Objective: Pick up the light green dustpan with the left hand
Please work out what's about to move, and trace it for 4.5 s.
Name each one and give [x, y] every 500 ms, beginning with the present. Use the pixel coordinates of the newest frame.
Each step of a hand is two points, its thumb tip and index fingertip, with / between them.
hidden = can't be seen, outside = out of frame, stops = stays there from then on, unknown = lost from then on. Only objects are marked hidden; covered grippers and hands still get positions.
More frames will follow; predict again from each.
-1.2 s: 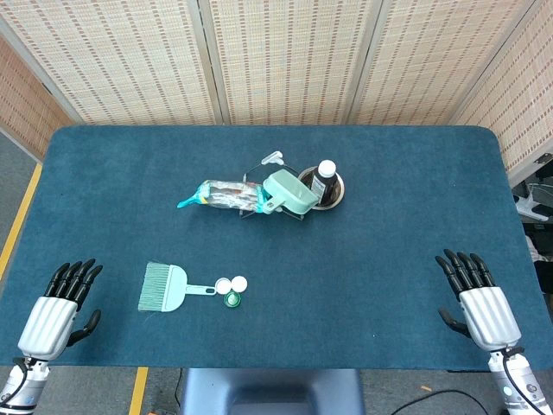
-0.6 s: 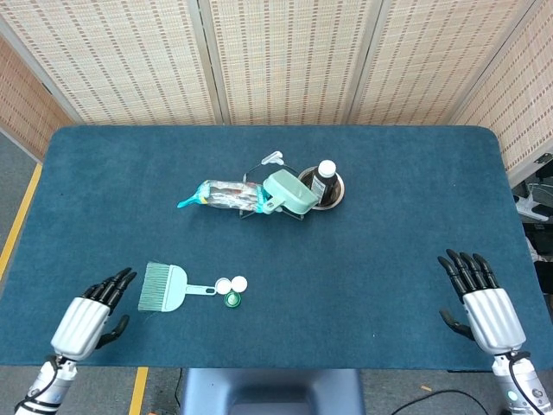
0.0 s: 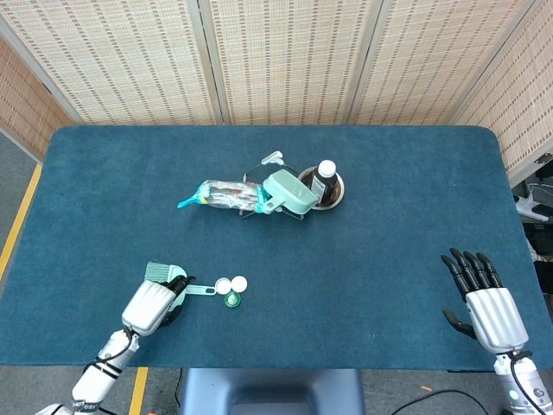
light green hand brush: [172, 288] [172, 288] [171, 288] [172, 288] [183, 286] [202, 286] [222, 293] [249, 303] [262, 298] [208, 272]
white bottle cap: [223, 285] [223, 285] [223, 285] [223, 285] [223, 285] [223, 285] [224, 285] hidden [272, 297] [272, 297]
white bottle cap: [239, 284] [239, 284] [239, 284] [239, 284] [239, 284] [239, 284] [245, 283] [261, 282] [275, 281] [275, 281]
green bottle cap: [232, 299] [232, 299] [232, 299] [232, 299] [232, 299] [232, 299] [232, 299] hidden [267, 313] [267, 313]
left robot hand: [180, 309]/[194, 278] [189, 303]/[204, 278] [192, 300]/[204, 279] [193, 296]/[203, 279] [193, 294]/[205, 274] [209, 290]/[212, 274] [229, 297]/[232, 282] [257, 308]/[261, 294] [269, 306]/[274, 292] [218, 284]/[225, 268]

